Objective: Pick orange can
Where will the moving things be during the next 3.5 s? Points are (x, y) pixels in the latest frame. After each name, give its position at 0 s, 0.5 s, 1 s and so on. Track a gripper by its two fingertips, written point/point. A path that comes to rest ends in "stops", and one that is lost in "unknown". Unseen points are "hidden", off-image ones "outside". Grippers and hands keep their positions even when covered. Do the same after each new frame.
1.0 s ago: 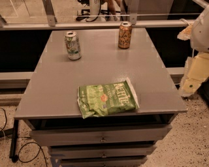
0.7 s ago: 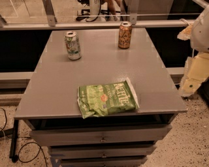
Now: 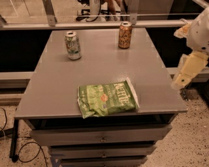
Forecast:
orange can: (125, 35) (125, 35) (125, 35) (125, 35) (125, 35) (125, 35) (127, 34) (130, 33)
robot gripper: (175, 86)/(175, 34) (156, 70)/(162, 26) (139, 59)/(149, 24) (127, 50)/(139, 23) (121, 44)/(134, 22) (119, 40)/(128, 27) (122, 37)/(128, 28) (124, 35)/(130, 27)

